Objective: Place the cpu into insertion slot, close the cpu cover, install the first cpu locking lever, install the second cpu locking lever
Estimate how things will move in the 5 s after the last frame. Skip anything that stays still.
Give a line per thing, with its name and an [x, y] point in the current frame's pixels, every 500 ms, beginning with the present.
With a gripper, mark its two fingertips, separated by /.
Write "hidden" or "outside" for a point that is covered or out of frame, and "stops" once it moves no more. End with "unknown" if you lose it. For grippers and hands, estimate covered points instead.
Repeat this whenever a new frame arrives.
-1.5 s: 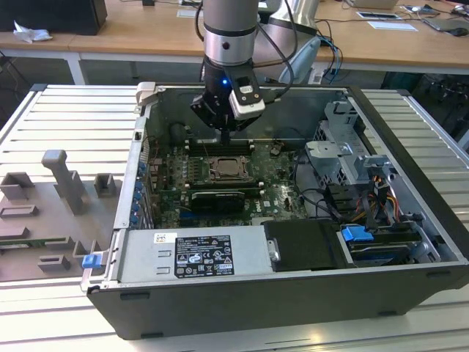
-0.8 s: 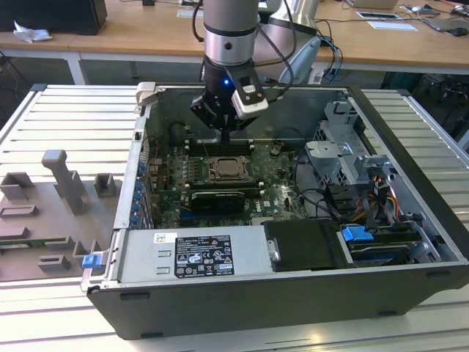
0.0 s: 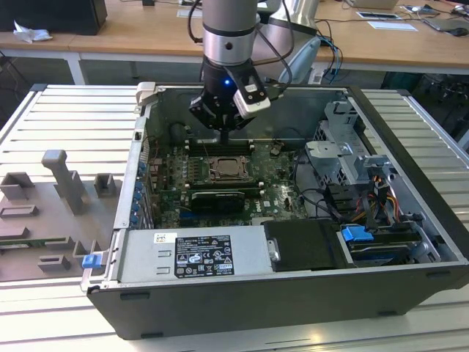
gripper: [225, 155]/[225, 155] [220, 155]/[220, 155] [215, 156]/[215, 156] [212, 156]/[211, 156] [208, 156]/[208, 156] [203, 156]/[202, 156] [193, 157]/[193, 157] [192, 157]/[191, 157] stops

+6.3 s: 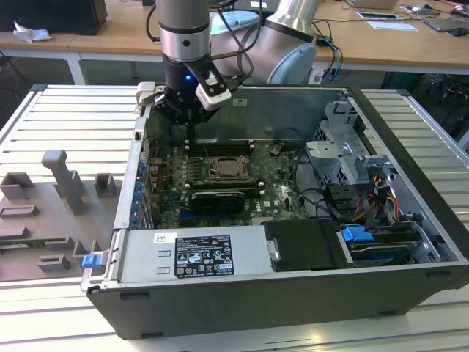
metal cpu locking lever: [206, 150] [206, 149] [206, 149] [207, 149] [207, 148] [209, 148] [213, 148] [224, 150] stops
gripper: [191, 150]/[191, 150] [192, 150]/[192, 150] [193, 150]/[192, 150] [197, 150]/[197, 150] [202, 150]/[201, 150] [206, 150]/[205, 150] [210, 150]/[210, 150] [214, 150]/[214, 150] [217, 150]/[217, 150] stops

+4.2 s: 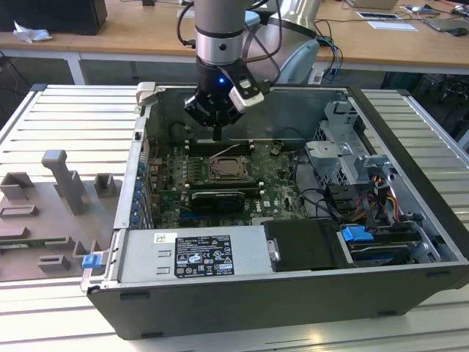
gripper: [218, 150]/[218, 150] [220, 150]/[219, 150] [221, 150]/[221, 150] [221, 150]/[221, 150] [224, 150]/[224, 150] [225, 150]/[225, 150] [226, 152]/[226, 152] stops

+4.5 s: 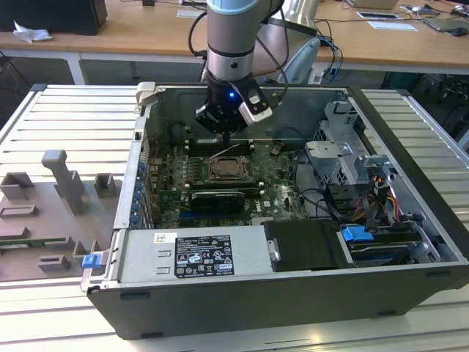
gripper: [227, 155]/[226, 155] [227, 155]/[227, 155] [230, 156]/[229, 156] [232, 157]/[232, 157] [235, 159]/[235, 160] [236, 162]/[236, 162] stops

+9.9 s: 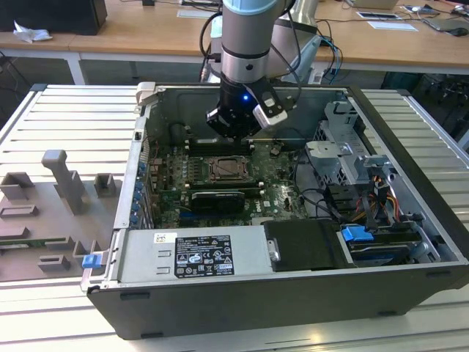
gripper: [238, 160]/[238, 160] [238, 162]/[238, 162] [239, 159]/[238, 159] [239, 159]/[239, 159] [240, 165]/[240, 165] [240, 170]/[239, 170] [241, 175]/[240, 175] [241, 180]/[241, 180] [240, 181]/[240, 181] [238, 185]/[238, 185] [226, 186]/[226, 186]

